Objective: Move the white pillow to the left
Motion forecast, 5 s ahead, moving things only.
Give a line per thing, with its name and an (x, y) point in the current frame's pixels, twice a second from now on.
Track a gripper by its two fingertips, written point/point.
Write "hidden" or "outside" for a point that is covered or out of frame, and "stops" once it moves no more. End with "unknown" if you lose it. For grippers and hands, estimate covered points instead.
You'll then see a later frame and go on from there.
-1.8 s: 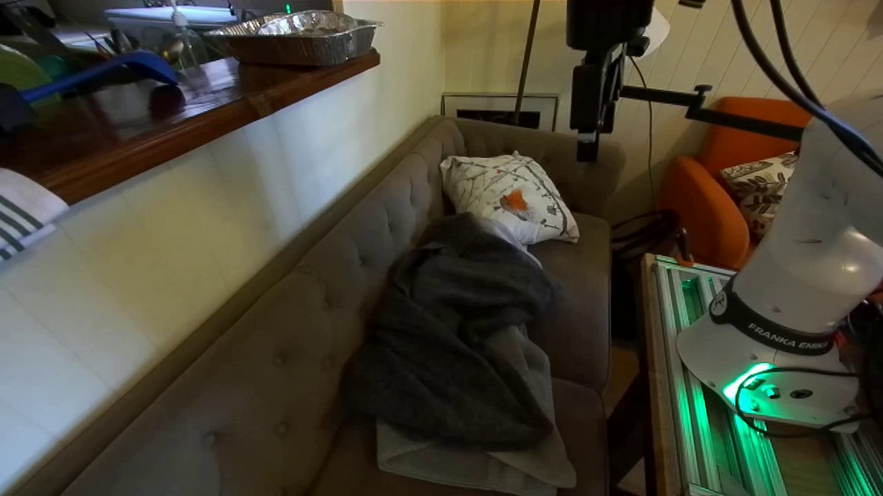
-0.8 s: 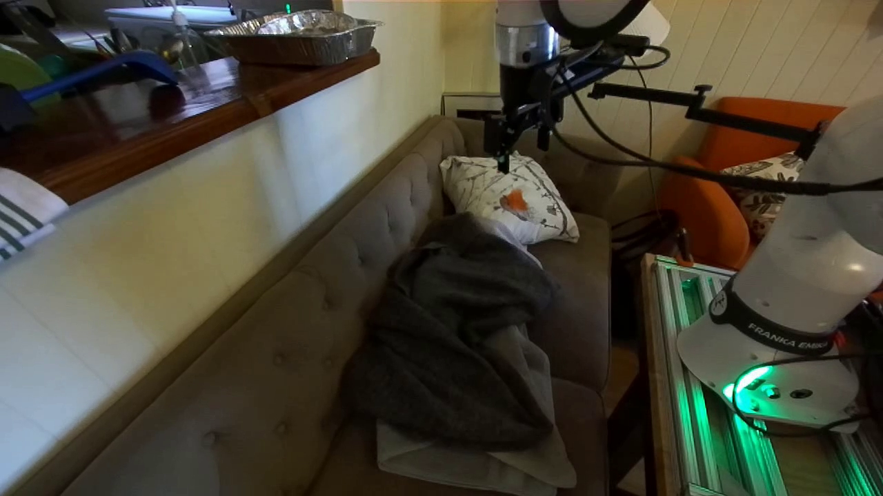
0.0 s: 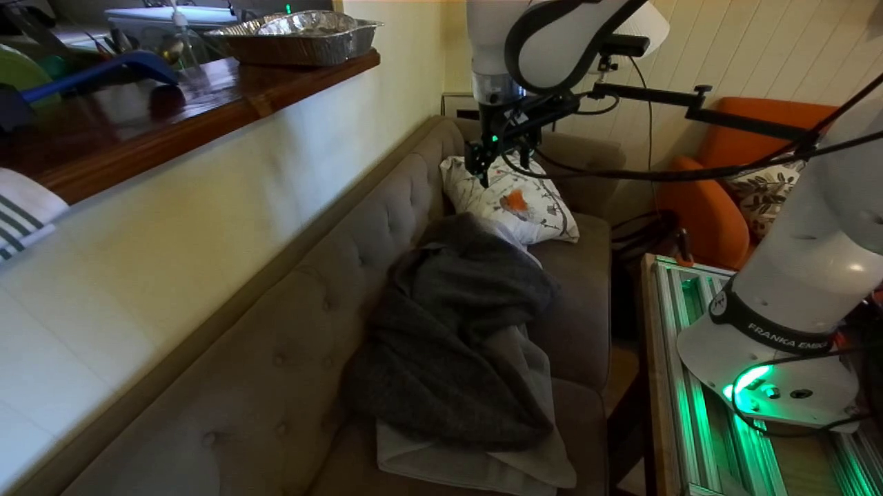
gripper: (522, 166)/(485, 183) (512, 161)/(476, 176) (512, 179)/(480, 190) (512, 192)/(481, 201) (507, 196)/(477, 200) (500, 192)/(472, 196) (496, 196)/(471, 200) (494, 196)/(468, 201) (486, 203)/(461, 208) (487, 210)/(463, 214) (484, 212)/(467, 214)

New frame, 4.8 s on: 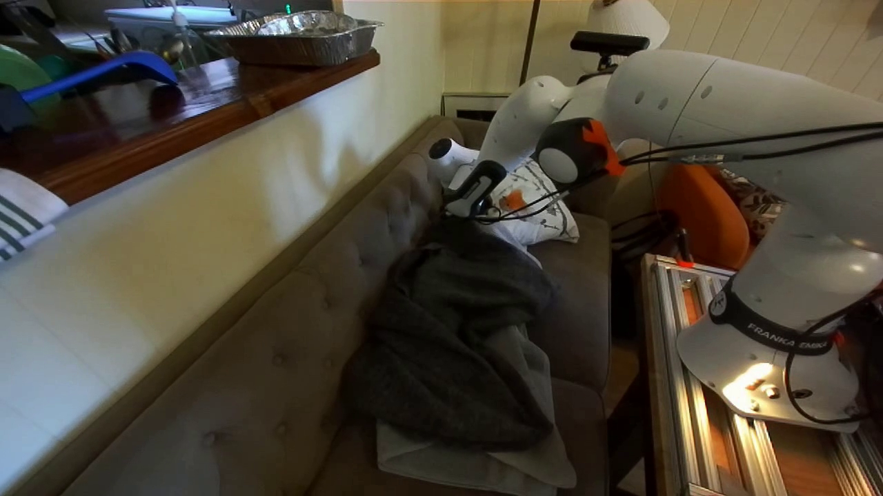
gripper: (486, 211)/(464, 214) (480, 213)/(471, 214) (475, 214)/(475, 214) (470, 206)/(469, 206) (470, 199)/(469, 199) (473, 186)/(473, 186) (478, 164)/(478, 164) (472, 151)/(472, 151) (458, 141)/(458, 140) (458, 160)/(444, 153) (474, 166)/(449, 153)

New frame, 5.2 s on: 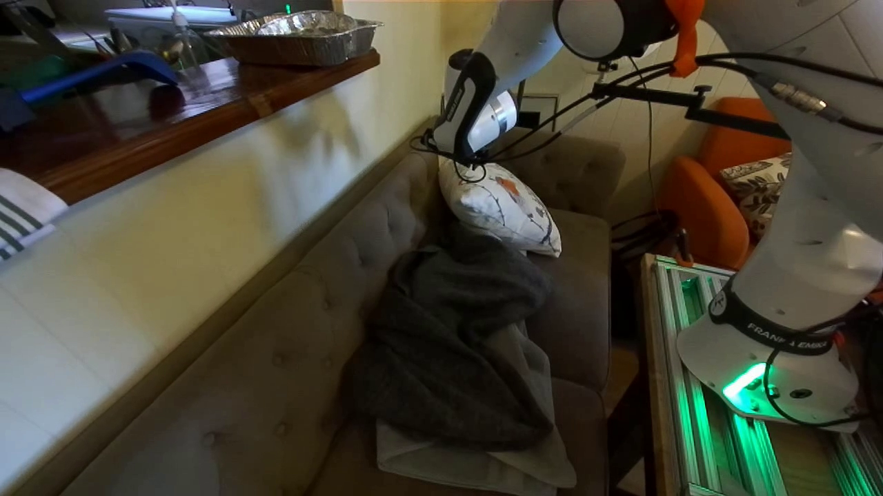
gripper: (473, 166)/(448, 153) (469, 174)/(440, 168) (475, 173)/(445, 176) (476, 174)/(446, 178) (476, 184)/(447, 189) (477, 188)/(449, 196) (477, 193)/(451, 202) (470, 196)/(457, 200) (467, 196)/(465, 197) (469, 191)/(467, 191) (481, 171)/(479, 171)

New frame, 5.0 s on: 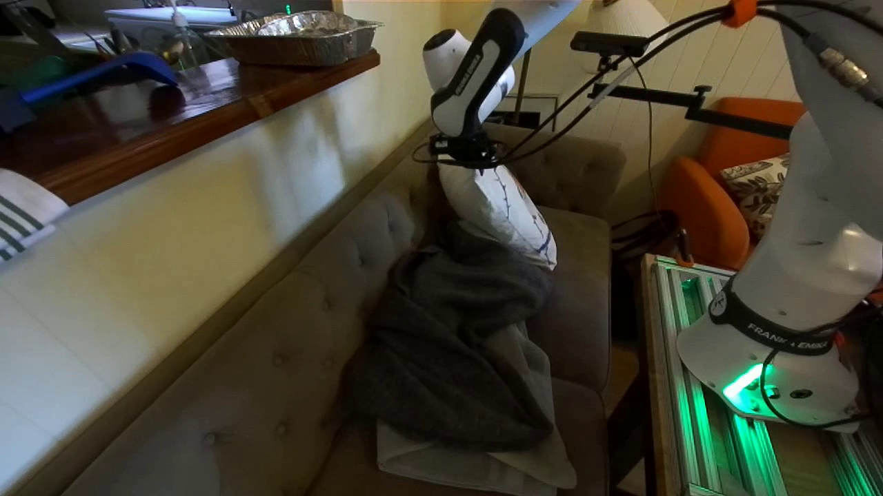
white patterned pillow: (495, 204) (489, 200) (471, 193) (450, 212) (445, 236) (444, 250) (440, 264) (432, 280) (419, 302) (392, 355) (362, 411)
gripper: (481, 171)/(479, 171) (485, 151)/(483, 151) (467, 128)/(465, 128) (425, 154)/(422, 154) (396, 209)/(393, 210) (385, 239)/(382, 240) (363, 254)/(360, 256) (355, 270)/(353, 272) (350, 281)/(348, 283) (286, 353)/(283, 356) (253, 453)/(251, 459)

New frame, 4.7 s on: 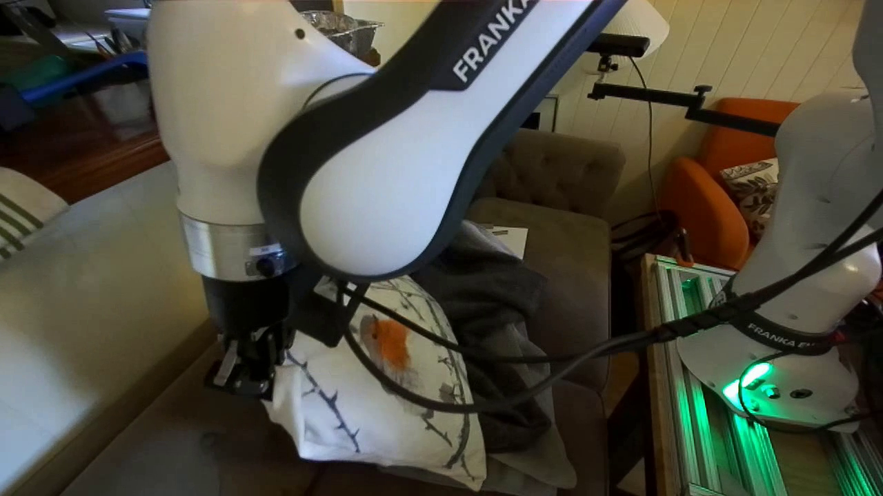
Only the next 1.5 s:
white patterned pillow: (379, 379) (354, 427) (340, 431) (328, 432)
gripper: (270, 385)/(267, 389) (244, 478)/(242, 484) outside (262, 368)/(232, 411)

